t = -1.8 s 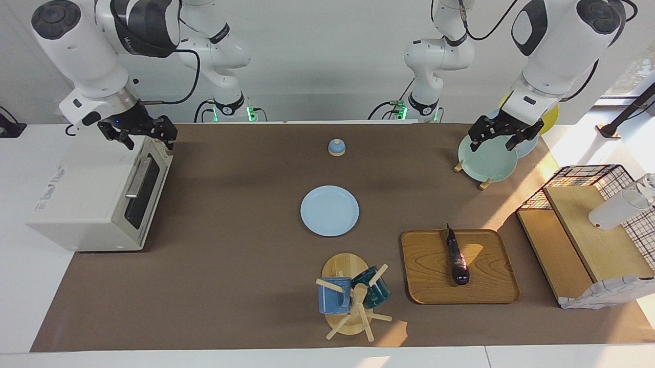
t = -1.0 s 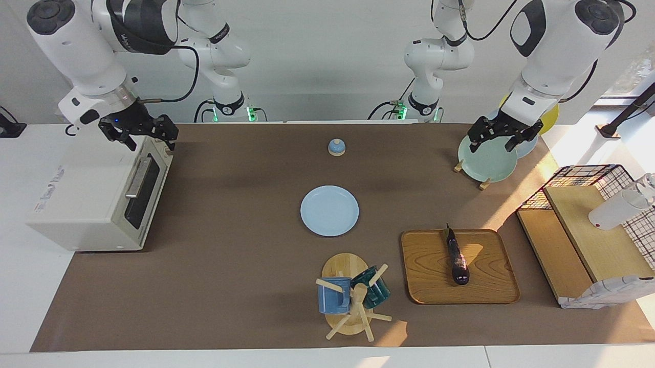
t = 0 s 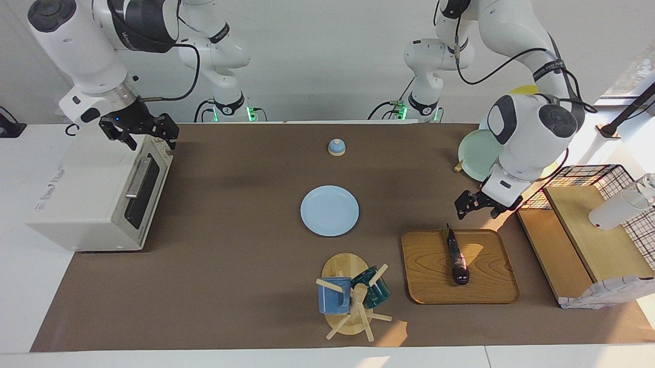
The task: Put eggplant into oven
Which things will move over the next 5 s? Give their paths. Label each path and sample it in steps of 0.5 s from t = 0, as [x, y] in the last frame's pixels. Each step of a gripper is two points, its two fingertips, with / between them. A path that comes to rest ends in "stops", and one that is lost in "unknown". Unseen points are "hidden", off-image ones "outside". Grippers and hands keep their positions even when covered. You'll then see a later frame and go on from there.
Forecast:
dark purple eggplant: [456, 257] [456, 257] [456, 257] [456, 257] [454, 255] [438, 232] [377, 206] [332, 192] [331, 198] [331, 201] [331, 203]
oven door with glass window: [142, 194] [142, 194] [142, 194] [142, 194] [142, 194] [143, 194] [155, 198] [169, 202] [175, 205] stops
robot's left gripper: [461, 225]/[491, 224] [448, 246]/[478, 248] [445, 251]/[473, 255] [443, 251]/[469, 256] [453, 253]/[463, 255] [440, 230]/[449, 231] [360, 198]/[370, 198] [324, 193]/[333, 193] [325, 198]/[335, 198] [322, 198]/[347, 197] [377, 197]/[405, 197]
robot's right gripper: [135, 147]/[171, 147] [134, 147]/[170, 146] [133, 160]/[151, 160] [136, 169]/[136, 169] [138, 171]/[138, 171] [141, 173]/[141, 173] [172, 184]/[173, 184] [199, 205]/[200, 205] [207, 215]/[208, 215] [219, 215]/[220, 215] [224, 214]/[244, 212]

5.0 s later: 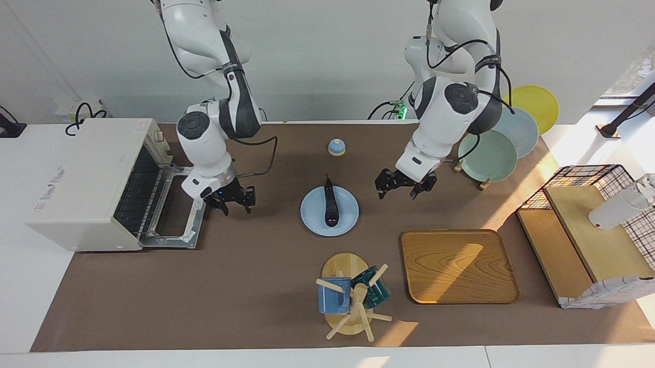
dark purple eggplant: [331, 203] [331, 203] [331, 203] [330, 203] [328, 203] [305, 204] [281, 206] [243, 204] [190, 199] [137, 194] [129, 189]
light blue plate: [330, 211] [330, 211] [330, 211] [329, 211] [326, 210] [310, 209] [287, 209] [247, 205] [196, 200] [147, 194] [138, 190]
robot's left gripper: [379, 197]/[407, 197] [421, 200]/[451, 200] [440, 192]/[471, 192] [446, 189]/[477, 190] [456, 180]/[488, 180] [459, 168]/[491, 168] [469, 159]/[502, 159] stops
robot's right gripper: [226, 214]/[246, 212] [295, 197]/[326, 196] [343, 206]/[371, 205] [343, 211]/[362, 210] [351, 211]/[354, 211] [339, 206]/[339, 206] [300, 205]/[301, 205] [229, 200]/[230, 200] [192, 190]/[192, 190] [173, 188]/[174, 188] [169, 188]/[170, 188]

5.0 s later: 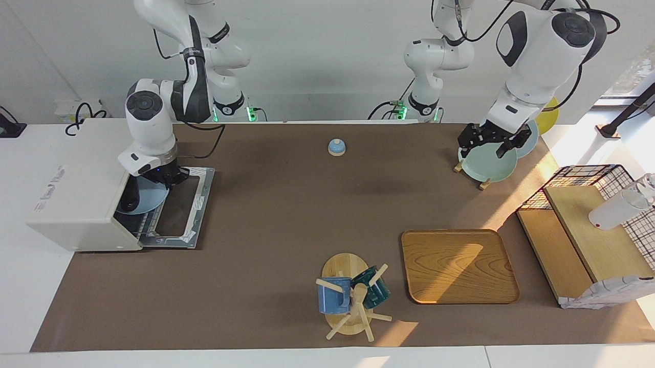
dark purple eggplant: [129, 189] [144, 185] [146, 184] [147, 183] [145, 182] [134, 181] hidden hidden hidden hidden hidden
light blue plate: [138, 190] [141, 189] [145, 188] [147, 188] [145, 187] [134, 185] [124, 187] stops
oven door with glass window: [178, 206] [178, 206] [178, 206] [178, 206] [176, 205] [163, 199] [147, 195] stops
robot's right gripper: [169, 188]/[170, 188] [165, 188]/[177, 189] [210, 204]/[211, 204] [214, 209]/[214, 209] [207, 205]/[208, 205] [184, 190]/[184, 190] [148, 178]/[148, 178] [139, 172]/[140, 172] [134, 154]/[154, 154] [130, 153]/[167, 152] [137, 155]/[175, 154]

